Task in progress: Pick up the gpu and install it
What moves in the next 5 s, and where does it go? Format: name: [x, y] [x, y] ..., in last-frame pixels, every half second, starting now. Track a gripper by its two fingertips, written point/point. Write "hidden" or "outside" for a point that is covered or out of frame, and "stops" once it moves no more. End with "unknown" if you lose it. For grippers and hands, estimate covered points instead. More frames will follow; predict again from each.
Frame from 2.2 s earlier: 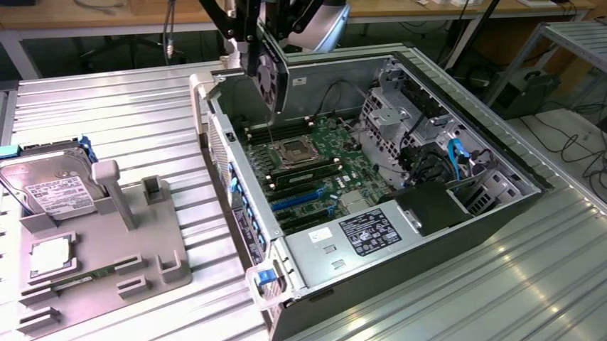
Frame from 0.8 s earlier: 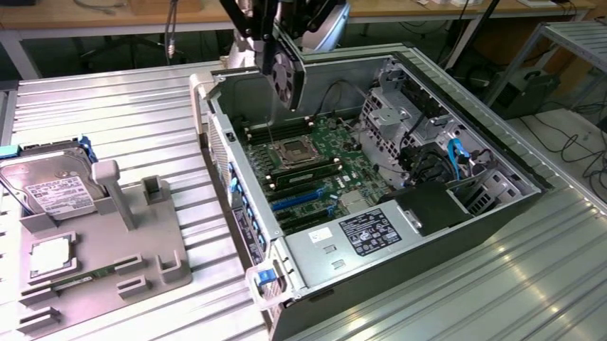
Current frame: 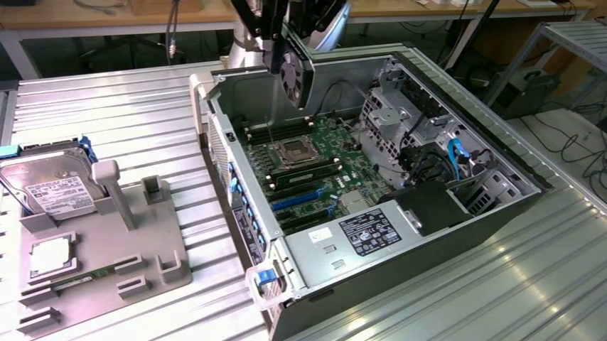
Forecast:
graphics card with black fan: [292, 61] [297, 60] [302, 60] [305, 59] [308, 59] [311, 58] [313, 57] [317, 57] [321, 56] [324, 56] [327, 55]
gripper: [289, 69]/[274, 71] [294, 68]/[280, 70] [299, 67]/[285, 69] [302, 67]/[287, 69] [303, 67]/[289, 69] [306, 67]/[291, 69] [308, 66]/[294, 68] [312, 66]/[297, 68] [315, 66]/[301, 68] [318, 65]/[305, 67] [322, 65]/[308, 67]

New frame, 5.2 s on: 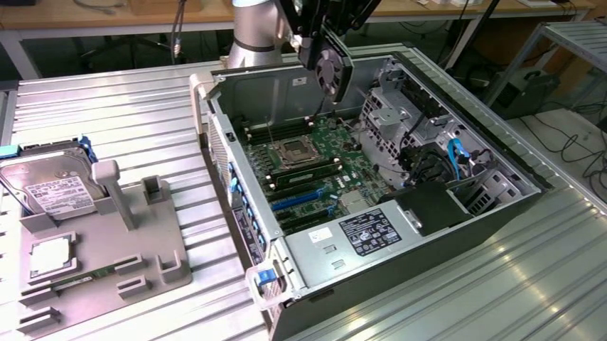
graphics card with black fan: [328, 55] [331, 55] [333, 55] [336, 55] [339, 54] [342, 54] [344, 54] [346, 54] [349, 53] [352, 53] [356, 52]
gripper: [323, 65]/[309, 67] [326, 65]/[312, 67] [328, 64]/[315, 66] [331, 64]/[317, 66] [333, 64]/[320, 66] [336, 64]/[322, 66] [338, 64]/[325, 65] [341, 63]/[328, 65] [344, 63]/[331, 65] [347, 63]/[334, 65] [352, 62]/[339, 64]

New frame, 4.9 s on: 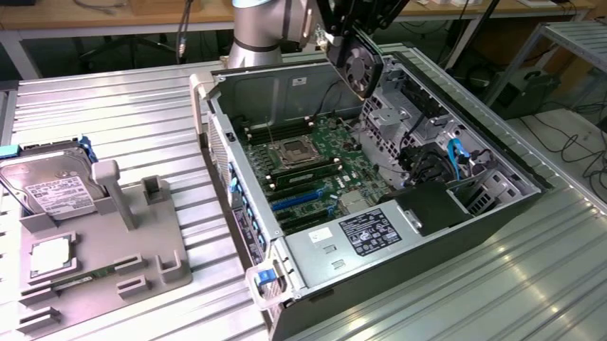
graphics card with black fan: [355, 52] [361, 51] [367, 50] stops
gripper: [351, 62]/[338, 64] [357, 62]/[344, 64] [363, 61]/[351, 63] [369, 61]/[357, 63] stops

